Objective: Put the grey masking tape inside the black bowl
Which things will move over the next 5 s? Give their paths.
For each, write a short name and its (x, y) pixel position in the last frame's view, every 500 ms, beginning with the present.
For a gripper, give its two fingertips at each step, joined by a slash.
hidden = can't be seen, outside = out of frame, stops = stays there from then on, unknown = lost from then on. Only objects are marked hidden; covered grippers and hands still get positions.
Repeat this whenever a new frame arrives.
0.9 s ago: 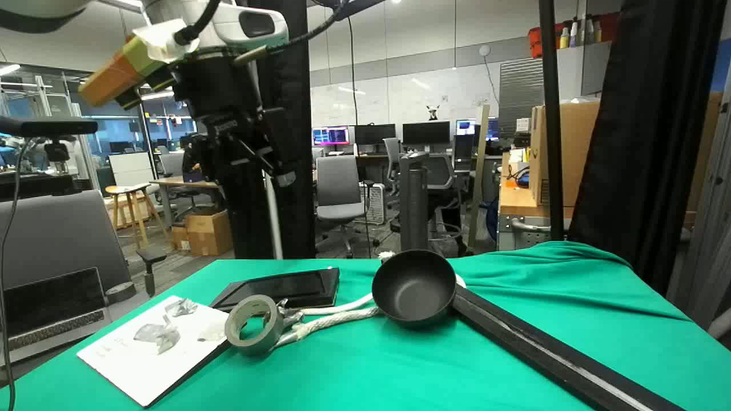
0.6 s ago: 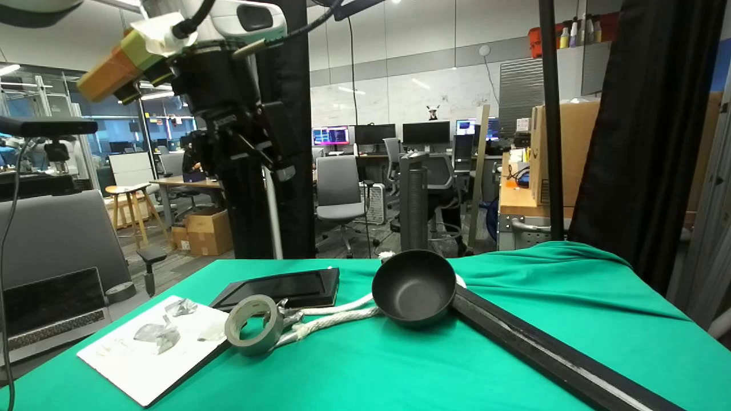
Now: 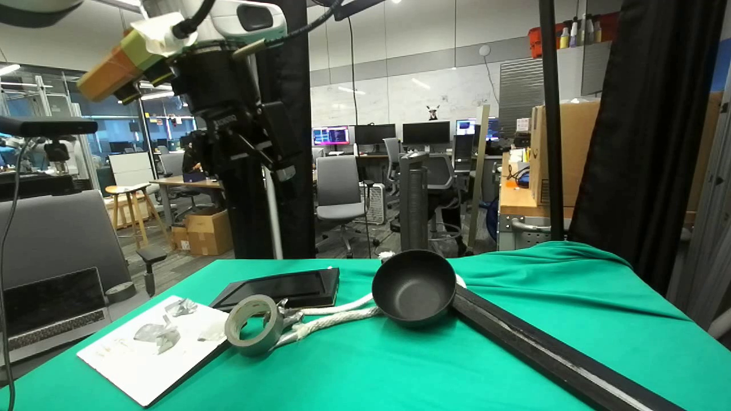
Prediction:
gripper: (291, 198)/(245, 204) (291, 204)/(245, 209) (285, 214)/(244, 212) (291, 246)/(261, 231) (243, 279)/(229, 252) (243, 288)/(225, 261) (253, 314)/(220, 297) (298, 329)/(256, 322) (308, 329)/(264, 324) (280, 325)/(235, 322) (280, 323)/(236, 320)

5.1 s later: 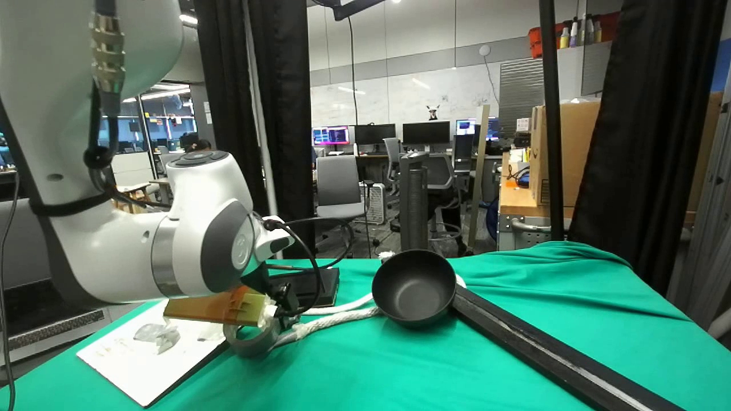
grey tape roll: (251, 328) (251, 328) (247, 326) (246, 323) (242, 307) (255, 271) (302, 239) (335, 230) (368, 221) (394, 225) (408, 245)
crumpled grey tape wad: (284, 316) (284, 316) (281, 317) (280, 314) (277, 300) (293, 294) (334, 321) stops
gripper: (281, 322)/(238, 319) (276, 322)/(250, 320) (269, 322)/(263, 321) (269, 321)/(263, 321) (263, 304)/(257, 304) (268, 265)/(262, 264) (334, 225)/(328, 225) (362, 204)/(356, 204) (389, 207)/(383, 206) (419, 216)/(413, 215) (429, 238)/(423, 237)

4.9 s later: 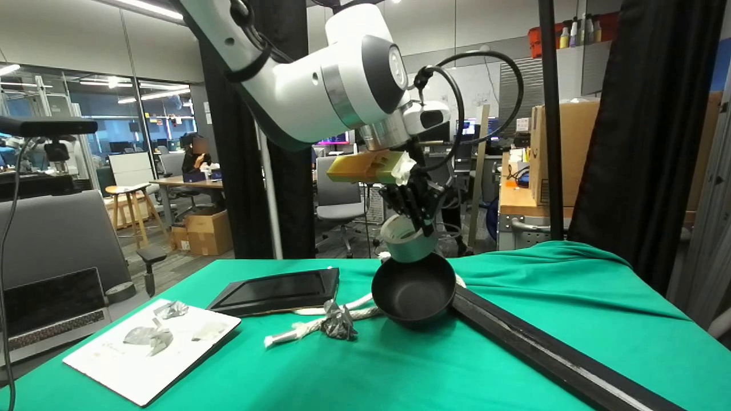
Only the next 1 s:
grey tape roll: (408, 237) (410, 265) (413, 293)
gripper: (429, 233)/(423, 232) (431, 244)/(419, 242) (442, 241)/(410, 236)

